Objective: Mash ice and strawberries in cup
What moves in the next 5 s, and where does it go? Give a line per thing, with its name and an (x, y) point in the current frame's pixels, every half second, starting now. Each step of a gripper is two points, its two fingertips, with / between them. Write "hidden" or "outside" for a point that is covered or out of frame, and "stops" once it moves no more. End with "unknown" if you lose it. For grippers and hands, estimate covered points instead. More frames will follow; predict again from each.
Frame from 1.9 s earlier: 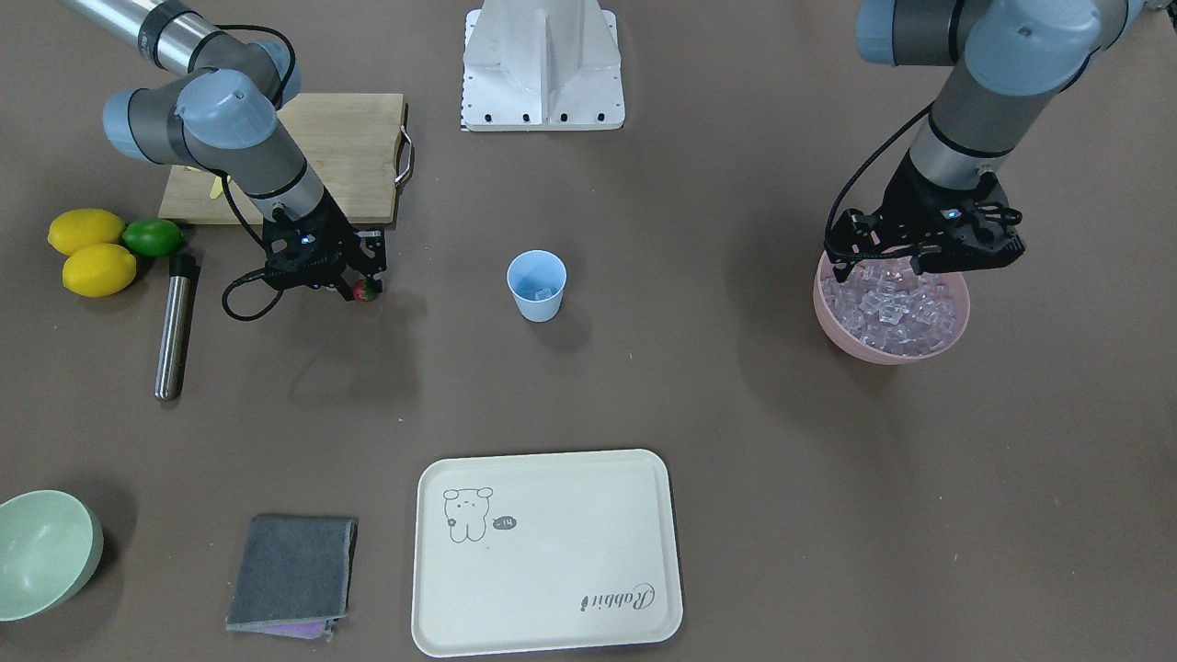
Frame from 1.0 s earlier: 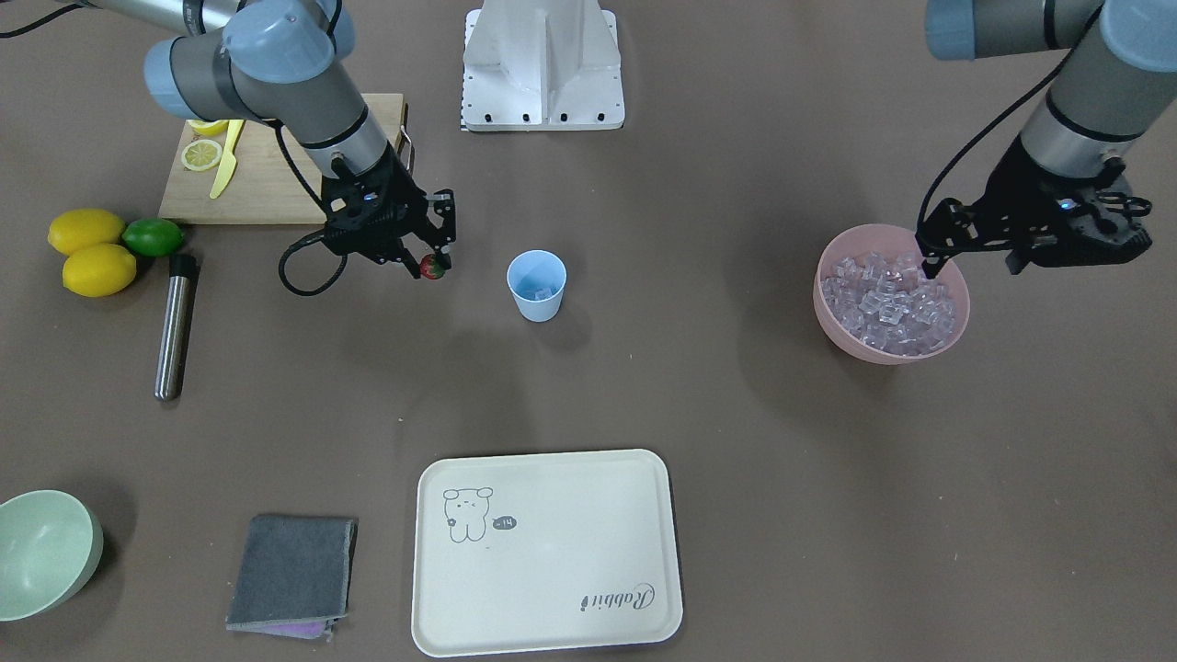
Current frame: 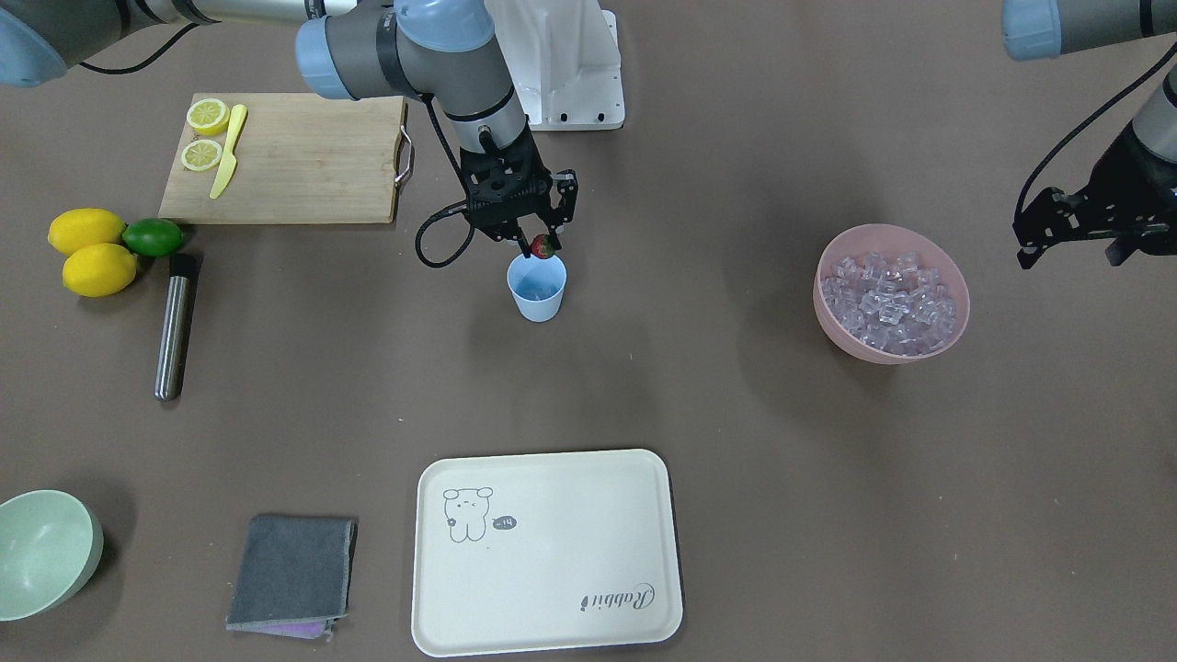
red strawberry: (542, 246) (544, 257) (533, 276) (528, 285) stops
steel muddler with black tip: (175, 327) (175, 327) (175, 327) (175, 327) (175, 327) (175, 327) (175, 327) (176, 324) (179, 317) (181, 309) (305, 285)
robot's left gripper: (1108, 261)/(1025, 264) (1110, 259)/(1027, 262) (1105, 257)/(1023, 259) (1115, 244)/(1036, 245) outside/(1125, 236) outside outside outside outside outside outside
robot's right gripper: (559, 248)/(533, 255) (562, 258)/(536, 265) (567, 260)/(517, 272) (481, 265)/(410, 278) (302, 291)/(227, 304) (214, 306)/(138, 318) (189, 339)/(118, 353) (195, 368)/(144, 378) (188, 367)/(161, 372) (184, 362)/(163, 367) (302, 300)/(279, 310)

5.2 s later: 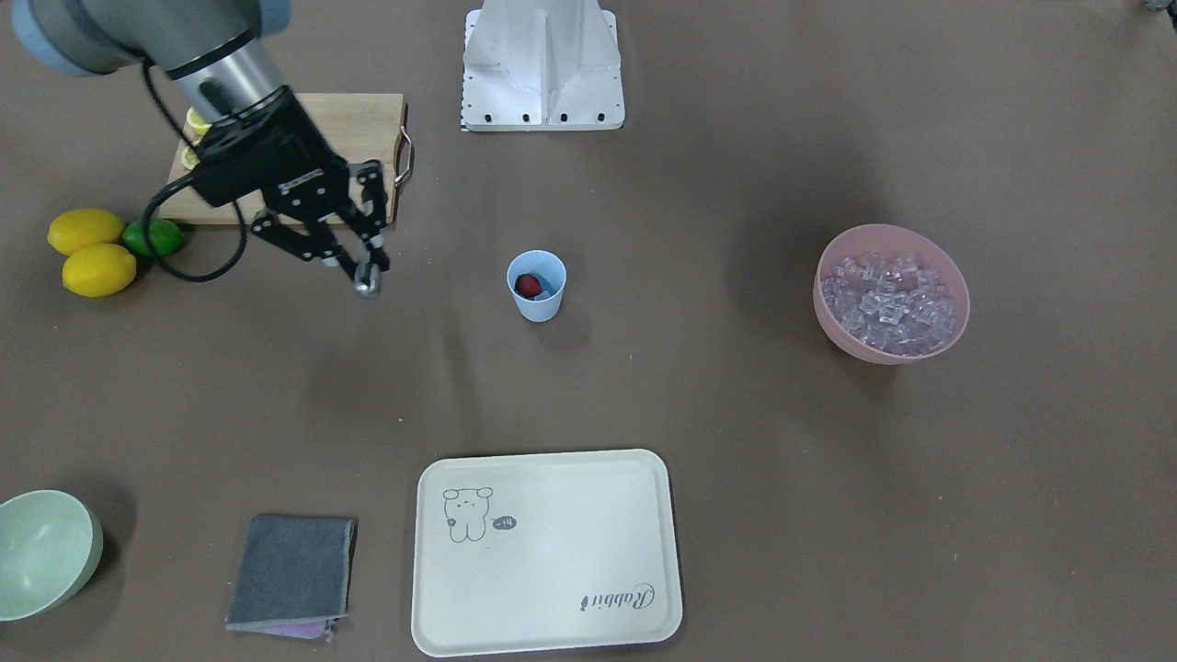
steel muddler with black tip: (366, 274) (444, 243) (523, 212) (536, 226) (535, 251) (534, 275) (533, 273) (533, 264) (533, 272) (532, 279) (530, 282)
robot's right gripper: (384, 272)/(361, 282) (517, 194)/(495, 208) (554, 200)/(533, 215) (560, 234)/(538, 249) (549, 268)/(526, 282) (551, 279)/(531, 293) (552, 279)/(532, 292) (551, 262)/(530, 278) (548, 274)/(527, 289) stops

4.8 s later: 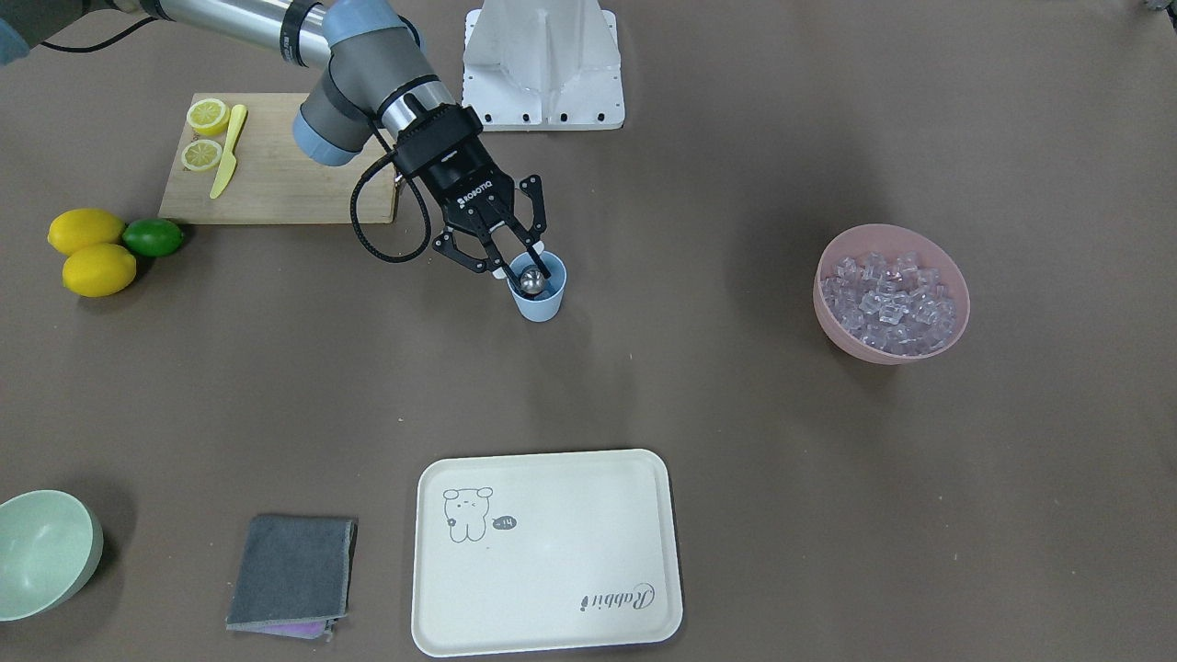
steel muddler with black tip: (532, 283) (528, 282) (407, 295) (273, 311) (163, 325) (160, 334) (156, 343) (164, 348) (179, 348) stops
robot's right gripper: (550, 284)/(530, 298) (547, 281)/(526, 296) (454, 318)/(430, 333) (249, 359)/(225, 367) (170, 378)/(146, 381) (155, 400)/(133, 402) (146, 389)/(125, 391) (159, 388)/(97, 392) (96, 391)/(21, 393) outside outside

